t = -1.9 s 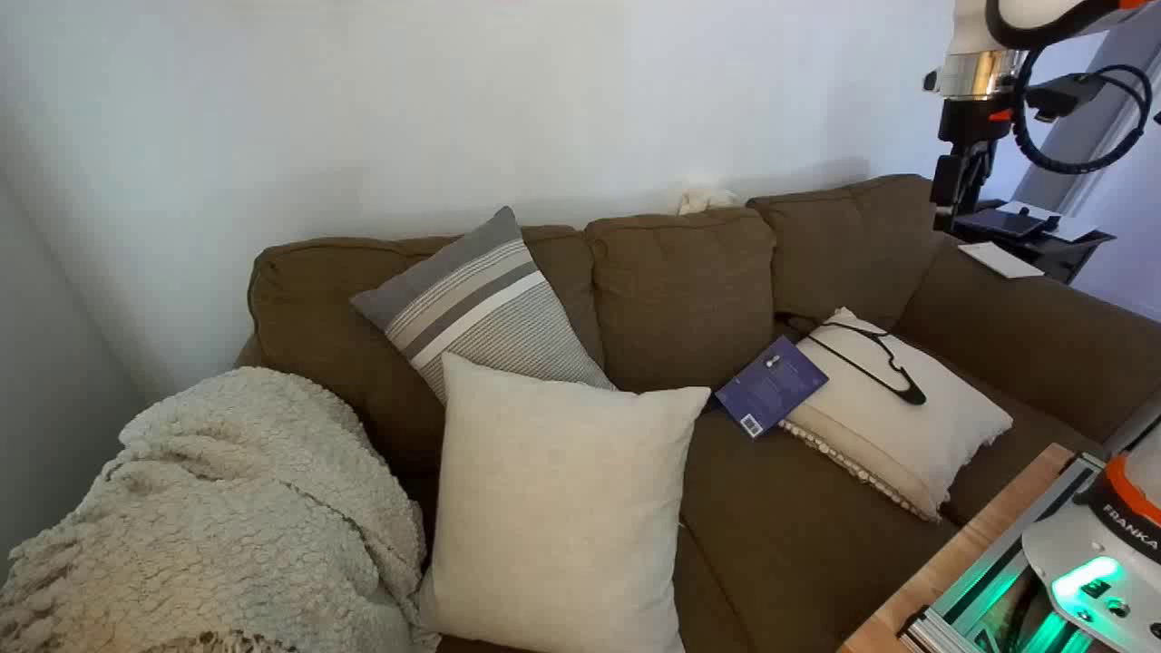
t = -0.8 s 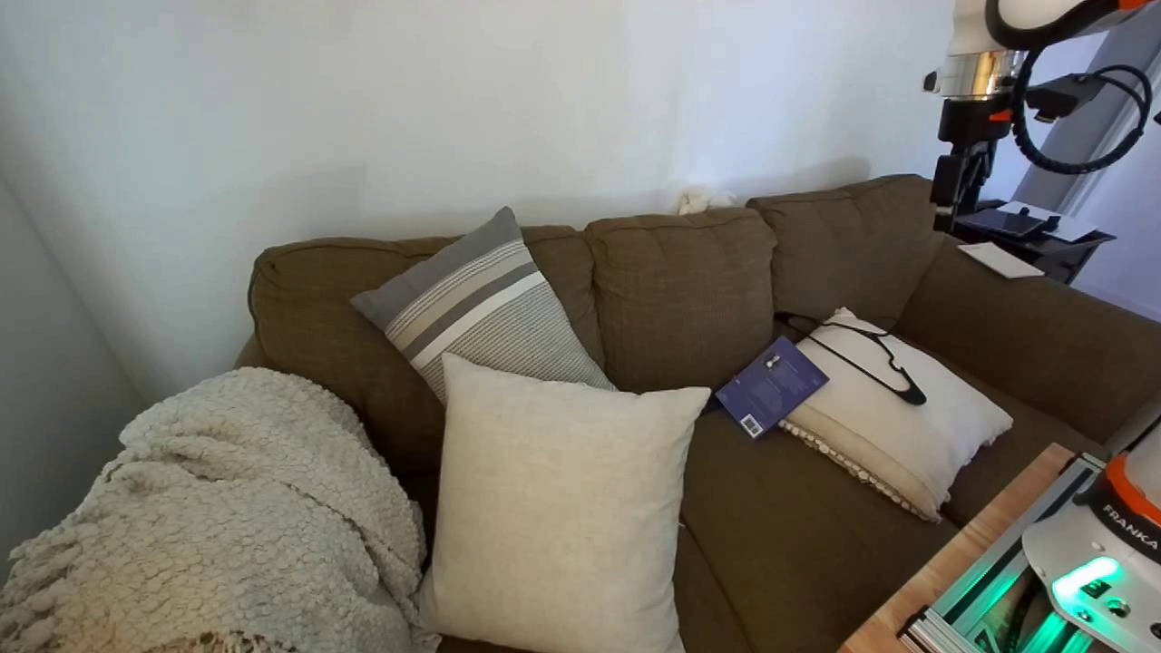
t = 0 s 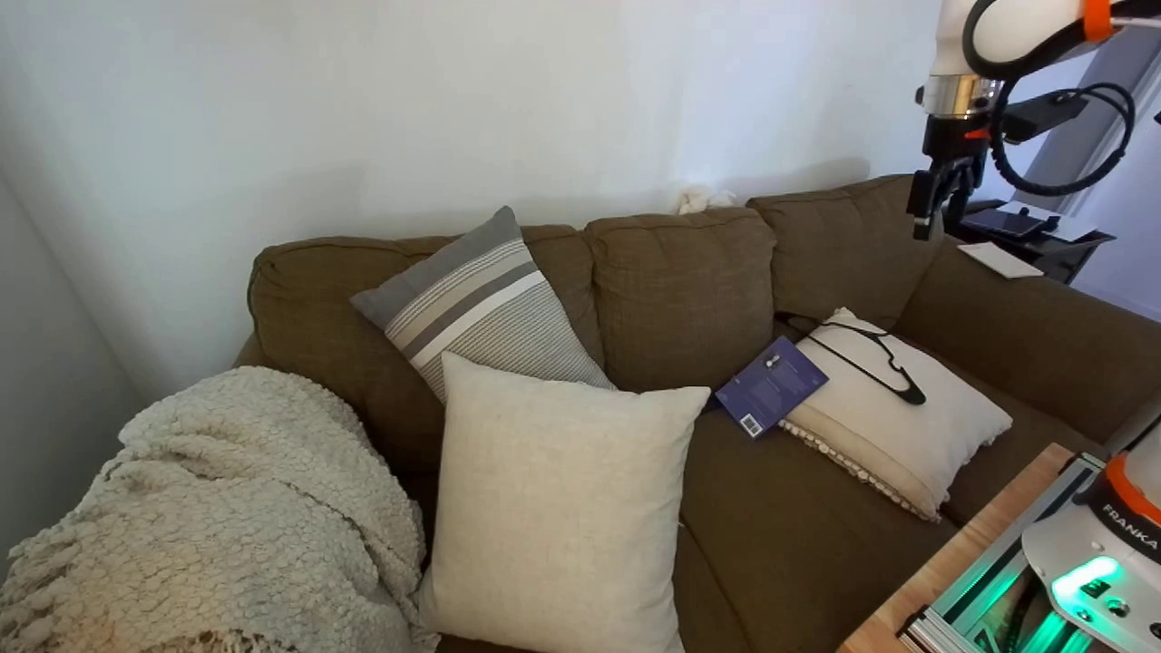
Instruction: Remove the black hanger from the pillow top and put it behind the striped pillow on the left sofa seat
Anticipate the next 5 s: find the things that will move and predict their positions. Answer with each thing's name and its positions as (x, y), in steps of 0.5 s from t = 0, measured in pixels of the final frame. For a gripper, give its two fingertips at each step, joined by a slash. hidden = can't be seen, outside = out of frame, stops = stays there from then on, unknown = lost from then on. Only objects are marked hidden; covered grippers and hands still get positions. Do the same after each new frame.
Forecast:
gripper: (954, 219)/(924, 238) (946, 260)/(917, 280) (983, 280)/(949, 297) (964, 278)/(927, 291) (926, 293)/(892, 301) (895, 304)/(866, 313) (878, 285)/(853, 300) (871, 305)/(852, 320) (862, 315)/(848, 331) (875, 327)/(861, 344) (868, 332)/(861, 340)

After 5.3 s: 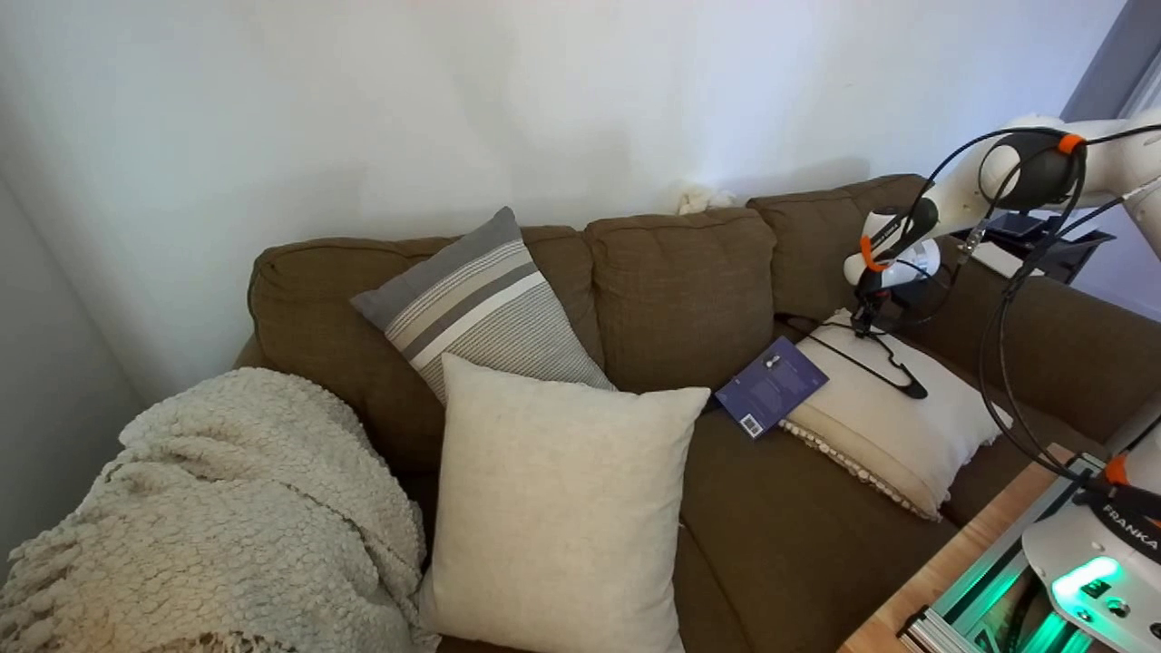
black hanger: (858, 352) (869, 333) (865, 296) (854, 283) (844, 289) (835, 295) (814, 299) (790, 302) (766, 305) (737, 311) (702, 325)
gripper: (866, 330)/(862, 335) (872, 315)/(869, 320) (875, 265)/(873, 272) (846, 239)/(846, 248) (824, 259)/(825, 268) (820, 259)/(821, 269) (801, 267)/(805, 276) (754, 270)/(759, 279) (756, 265)/(761, 273) (714, 276)/(719, 284) (686, 288)/(692, 296)

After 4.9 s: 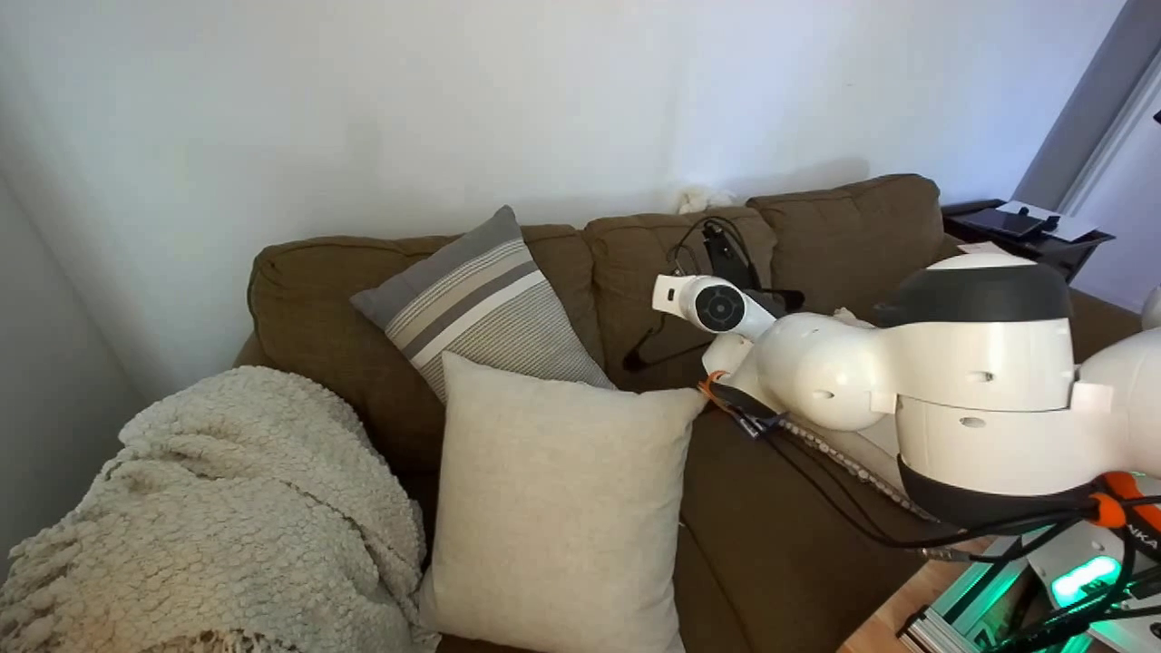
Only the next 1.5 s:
black hanger: (709, 321) (682, 336) (668, 348) (649, 365)
gripper: (684, 291)/(690, 298) (655, 314)/(661, 321) (645, 335)/(651, 342) (603, 352)/(614, 363)

